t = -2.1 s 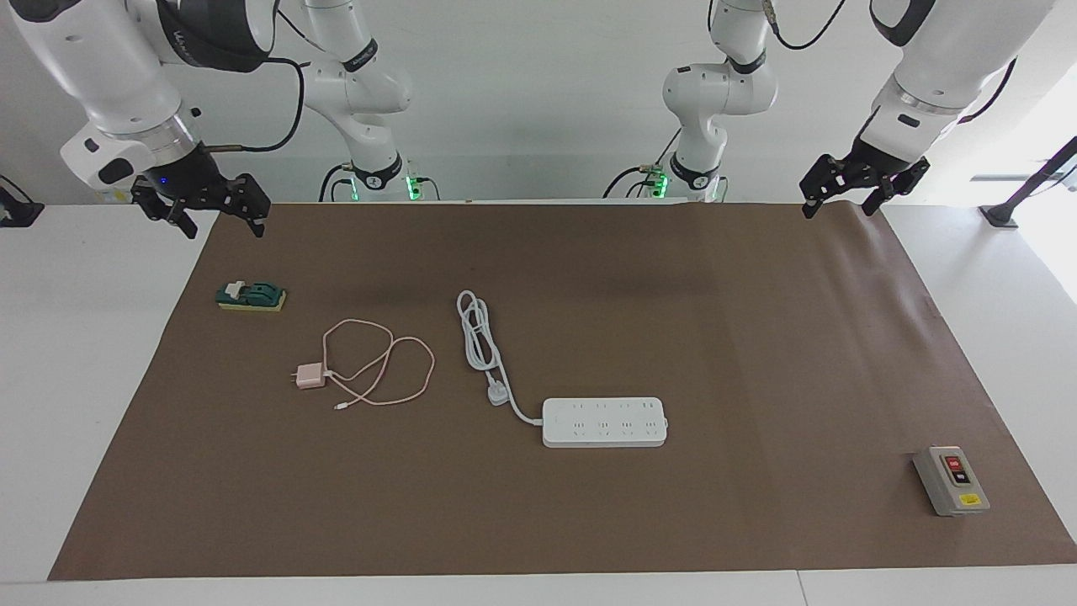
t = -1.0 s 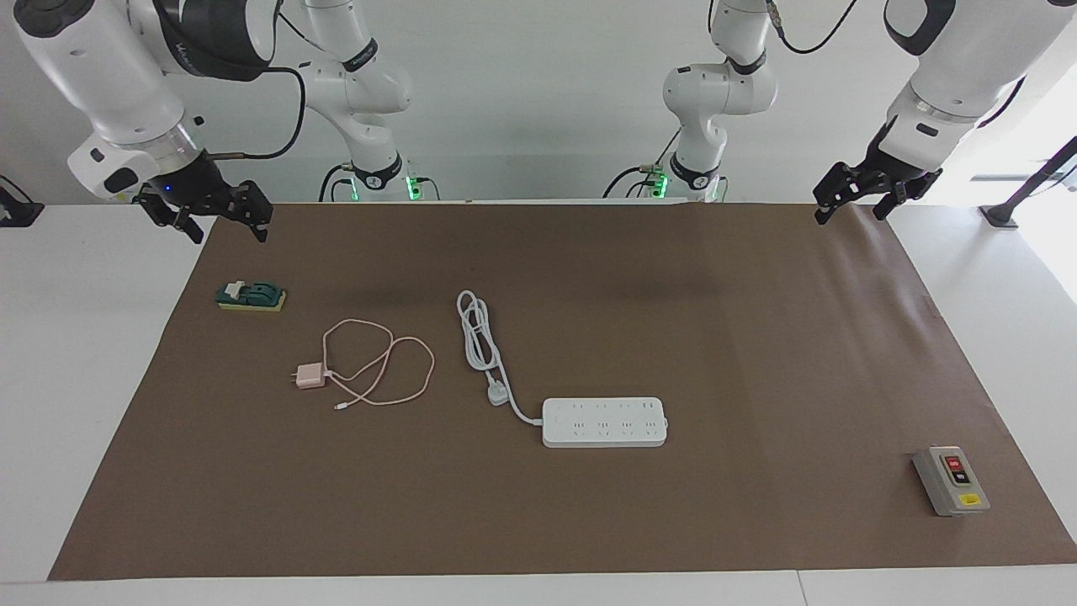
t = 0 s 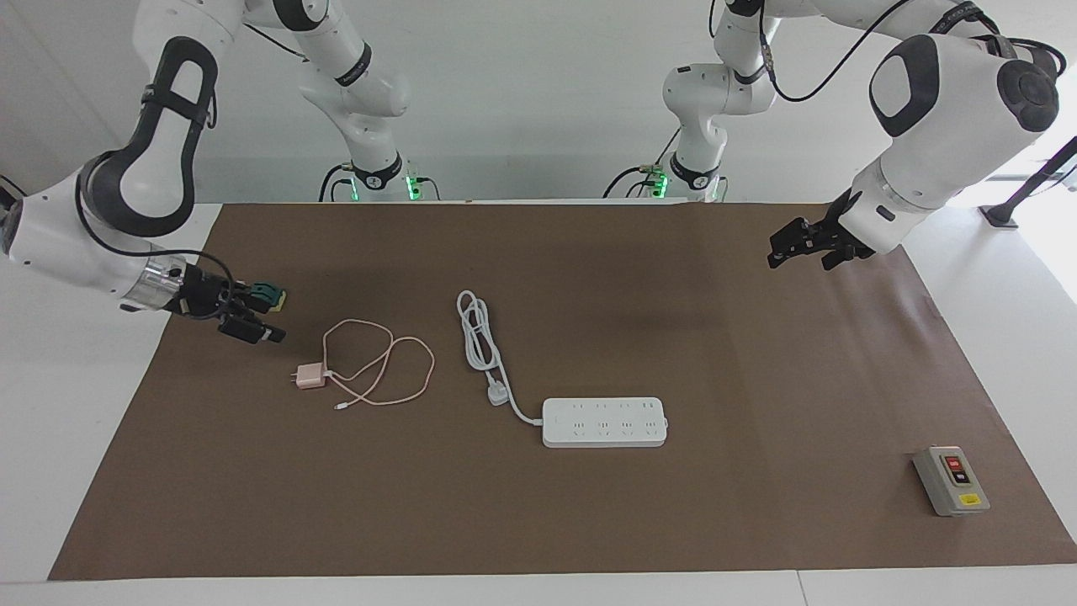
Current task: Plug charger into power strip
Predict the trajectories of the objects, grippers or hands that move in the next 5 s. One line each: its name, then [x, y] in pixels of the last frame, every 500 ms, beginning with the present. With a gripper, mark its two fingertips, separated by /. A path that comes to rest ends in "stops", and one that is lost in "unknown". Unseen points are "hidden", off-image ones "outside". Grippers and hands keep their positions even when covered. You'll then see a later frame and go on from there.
pink charger with cable: [310, 375] [310, 375] [310, 375] [310, 375] [311, 374] [324, 369] [364, 355] [441, 349] [495, 348] [509, 348] [513, 350]
robot's left gripper: [775, 262]/[824, 263] [719, 270]/[751, 282] [683, 286]/[685, 309] [632, 330]/[627, 361] [577, 344]/[572, 373] [532, 343]/[529, 365] [527, 342]/[525, 364] [529, 338]/[527, 361] [532, 337]/[530, 361] [541, 334]/[538, 359] [596, 329]/[590, 361]
robot's right gripper: [269, 310]/[282, 336] [292, 337]/[296, 370] [299, 355]/[301, 391] [306, 357]/[308, 394] [312, 366]/[312, 386] [328, 368]/[331, 388] [354, 347]/[359, 369] [450, 343]/[457, 367] [498, 340]/[505, 363] [506, 339]/[514, 363] [508, 340]/[515, 365]

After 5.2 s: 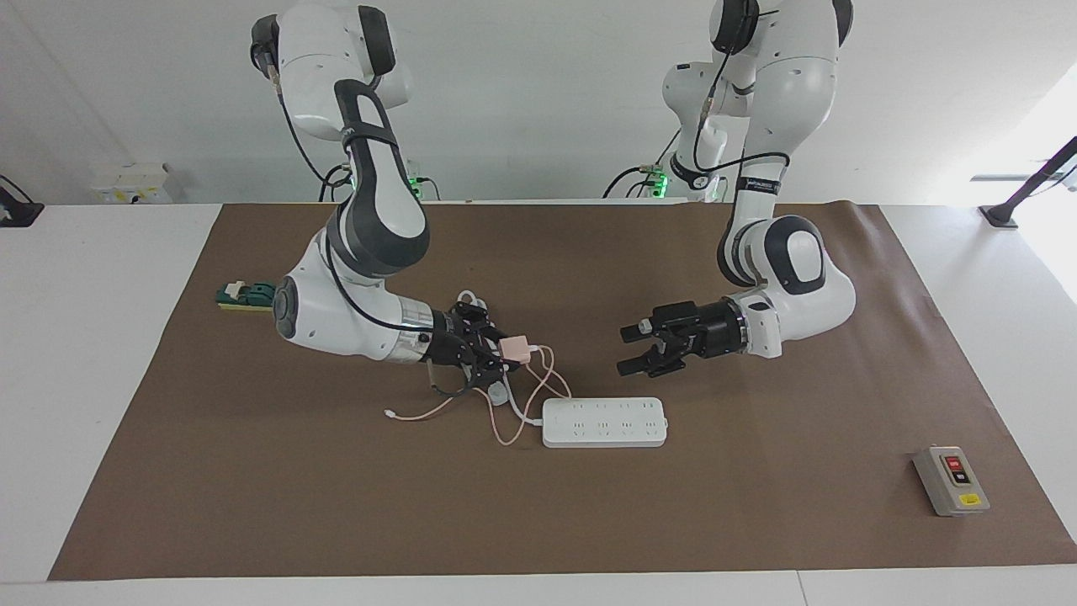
robot's left gripper: [627, 336]/[622, 368] [659, 320]/[652, 350] [601, 284]/[594, 310] [569, 302]/[566, 323] [539, 308]/[539, 329] [535, 321]/[535, 342] [533, 324]/[533, 347] [529, 341]/[529, 365] [522, 342]/[521, 369] stops

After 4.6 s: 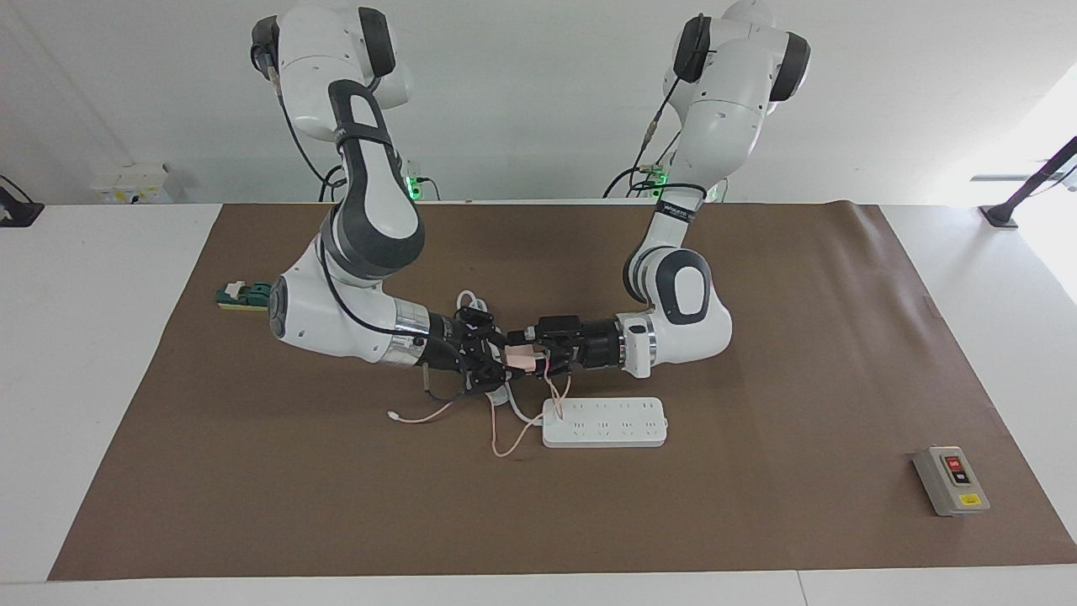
pink charger with cable: [520, 359] [520, 358] [520, 357] [522, 354] [531, 356] [579, 362] [710, 320] [813, 289] [892, 276] [938, 263] [918, 274]
robot's left gripper: [513, 340]/[511, 368] [514, 343]/[512, 370] [522, 355]/[522, 375] [527, 366]/[527, 375] [534, 366]/[534, 376] [579, 374]/[581, 382] [714, 327]/[720, 331] [818, 300]/[827, 304] [897, 289]/[907, 292] [967, 268]/[976, 263] [913, 293]/[922, 282]
robot's right gripper: [514, 347]/[520, 372] [514, 347]/[520, 372] [515, 347]/[520, 372] [517, 346]/[523, 371] [514, 342]/[522, 376] [502, 340]/[511, 387] [457, 344]/[462, 392] [416, 312]/[433, 352] [335, 295]/[371, 316] [266, 286]/[319, 289] [219, 239]/[280, 237]

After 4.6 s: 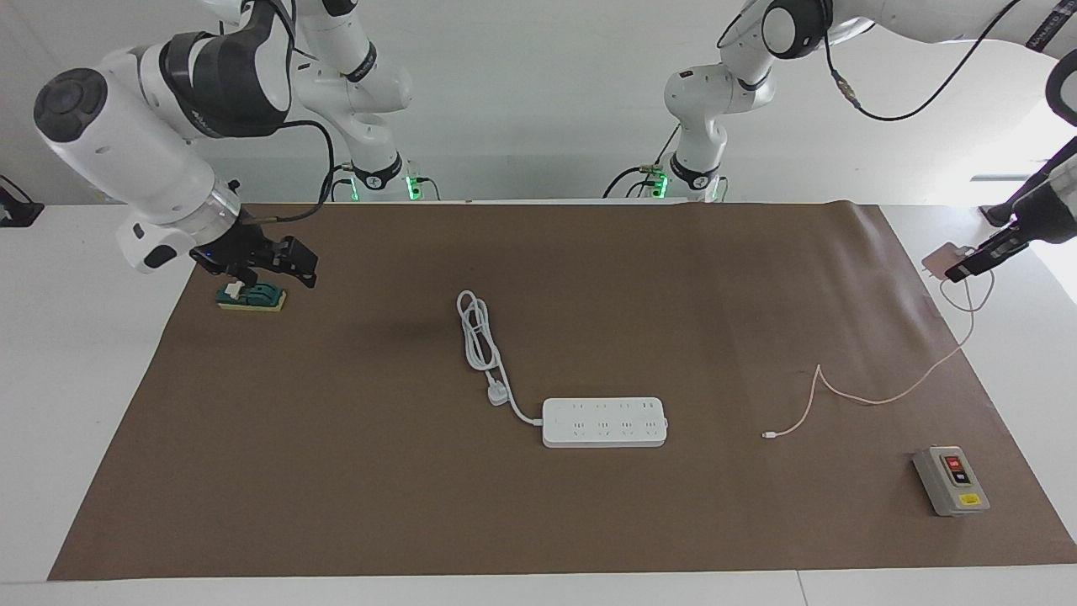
pink charger with cable: [944, 261] [912, 276] [881, 292] [865, 304] [860, 313] [860, 313] [873, 314] [876, 317] [841, 340] [748, 383] [688, 412]
robot's left gripper: [952, 275]/[961, 267] [913, 293]/[922, 282] [913, 293]/[922, 282] [883, 311]/[889, 298] [883, 311]/[889, 298] [879, 320]/[883, 306] [891, 325]/[901, 315] [892, 326]/[902, 317] [859, 352]/[862, 338] [762, 397]/[760, 380] [702, 425]/[698, 409]
robot's right gripper: [256, 281]/[311, 282] [215, 229]/[277, 226] [215, 209]/[277, 209] [210, 198]/[273, 198] stops

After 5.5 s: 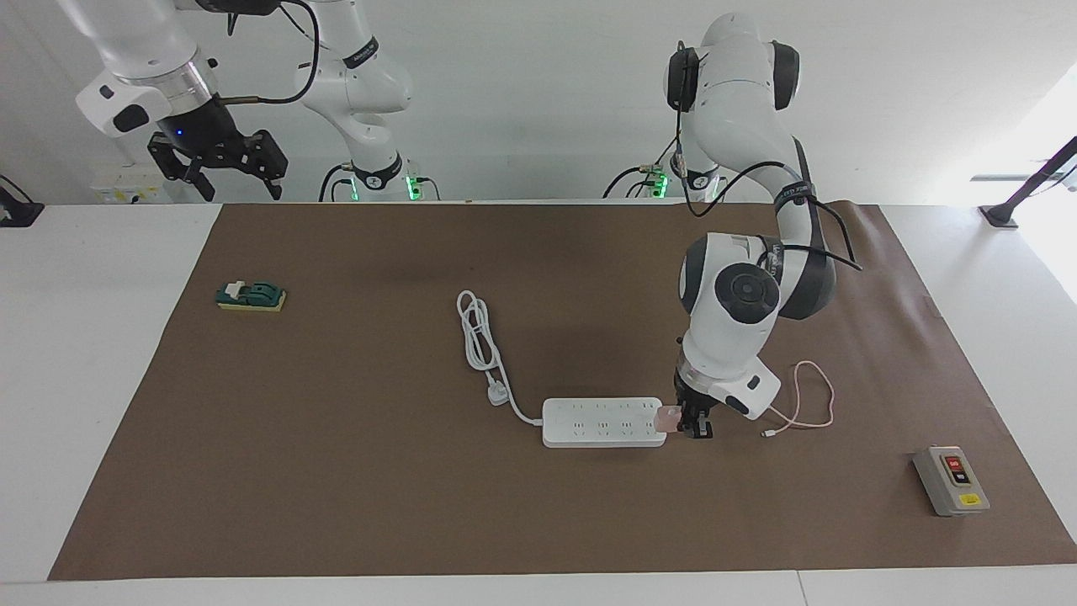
pink charger with cable: [668, 419] [654, 421] [657, 412] [655, 405] [650, 402] stops
robot's left gripper: [684, 428]/[681, 412] [669, 430]/[666, 415] [675, 419]/[673, 403] [668, 414]/[666, 399] stops

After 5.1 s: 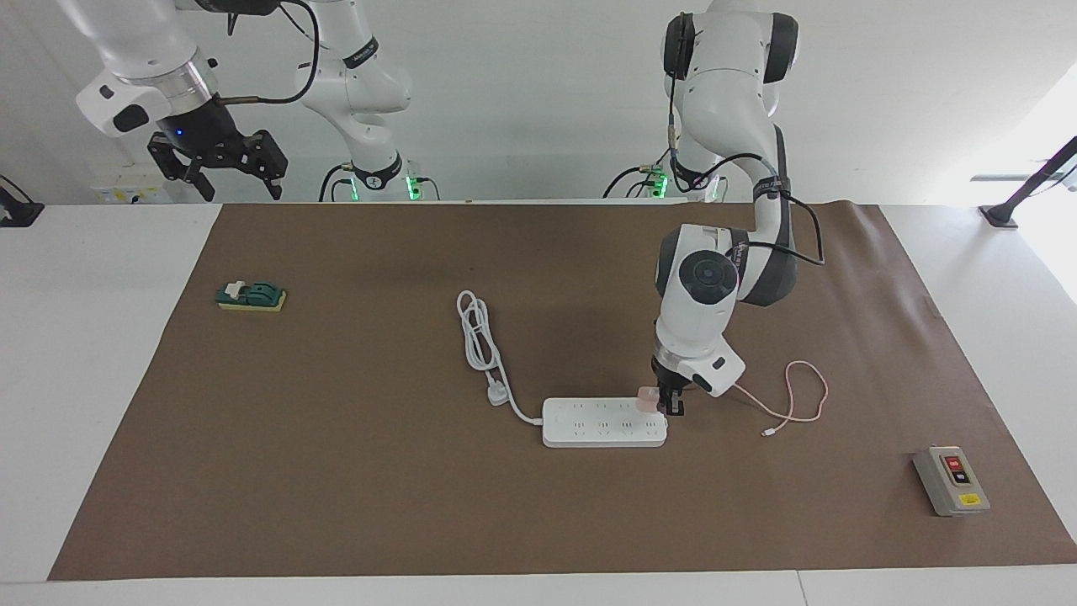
robot's left gripper: [664, 409]/[662, 394] [664, 409]/[662, 394] [682, 407]/[679, 378] [746, 378]/[747, 333] [834, 339]/[854, 303] [916, 284]/[953, 263] [936, 262]/[974, 243] [910, 225]/[953, 211] [849, 224]/[895, 211] [817, 249]/[866, 239] [813, 237]/[868, 237]

